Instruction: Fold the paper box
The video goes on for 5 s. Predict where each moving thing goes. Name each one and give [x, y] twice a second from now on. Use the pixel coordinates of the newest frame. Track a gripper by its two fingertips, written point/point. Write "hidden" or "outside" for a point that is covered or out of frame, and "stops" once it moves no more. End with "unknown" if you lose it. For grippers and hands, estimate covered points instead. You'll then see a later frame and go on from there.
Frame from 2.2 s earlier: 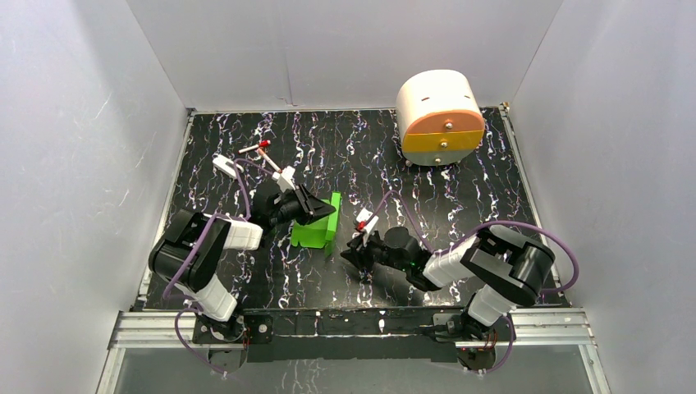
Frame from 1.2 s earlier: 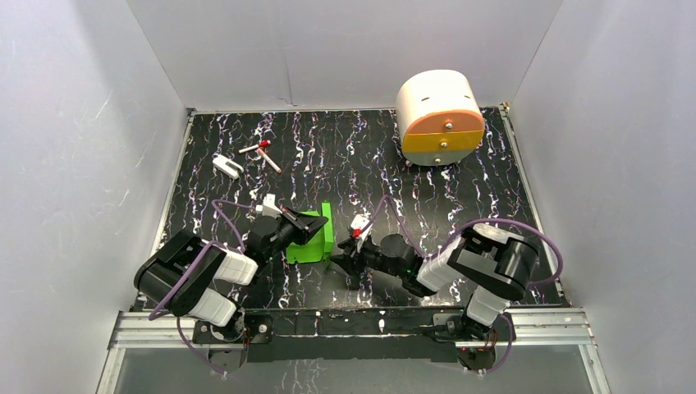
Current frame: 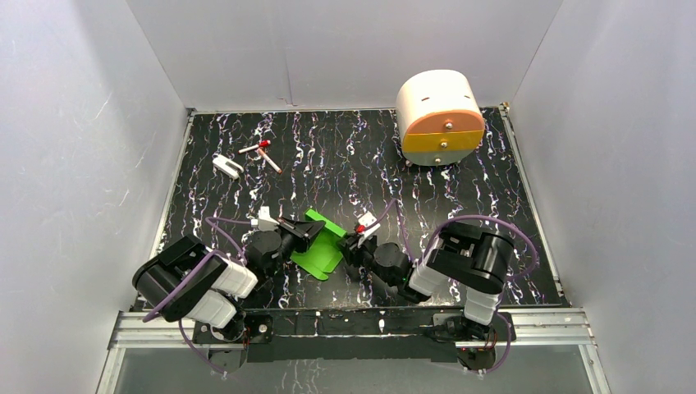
green paper box: [320, 246] [326, 249] [333, 253] [337, 263] [336, 269] [336, 270] [338, 271] [341, 271] [344, 267] [346, 263] [349, 258]
robot's left gripper: [325, 222]/[325, 221] [327, 229]/[327, 227] [322, 234]/[328, 229] [318, 221]/[337, 219] [332, 235]/[348, 234] [339, 235]/[350, 234] [339, 233]/[349, 233] [340, 234]/[349, 233] [339, 240]/[349, 238] [336, 245]/[348, 241] [325, 231]/[345, 232]
robot's right gripper: [336, 239]/[345, 233] [344, 232]/[350, 228] [350, 229]/[355, 226] [346, 235]/[349, 232] [343, 238]/[346, 235] [342, 238]/[345, 235] [345, 242]/[349, 237] [347, 239]/[349, 237] [350, 233]/[351, 232] [350, 230]/[352, 228] [347, 232]/[361, 220]

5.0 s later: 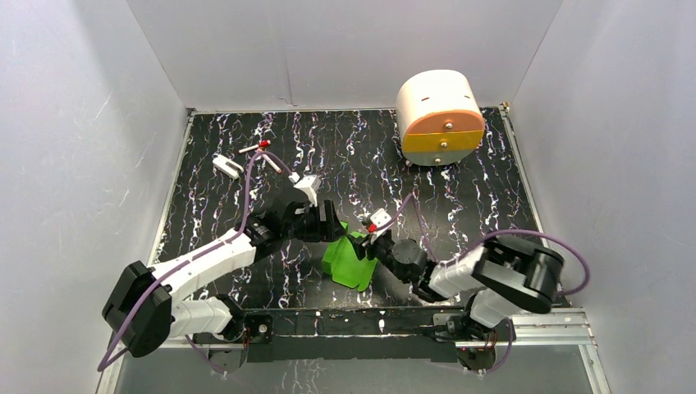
green paper box: [349, 258] [349, 258] [348, 257] [347, 257] [344, 256] [343, 251] [346, 225] [355, 221] [348, 224] stops
robot's left gripper: [324, 231]/[345, 232] [317, 240]/[340, 242] [330, 237]/[345, 239] [328, 240]/[336, 241] [324, 240]/[332, 239] [319, 238]/[332, 236] [291, 221]/[319, 219] [250, 215]/[284, 215] [241, 212]/[275, 210] [260, 210]/[292, 213] [286, 201]/[315, 211]
robot's right gripper: [347, 233]/[362, 221] [365, 243]/[390, 232] [369, 246]/[396, 242] [366, 241]/[391, 241] [363, 244]/[378, 246] [364, 240]/[364, 240] [362, 203]/[362, 203] [354, 196]/[354, 196] [337, 205]/[339, 198] [374, 232]/[378, 217] [414, 279]/[417, 263]

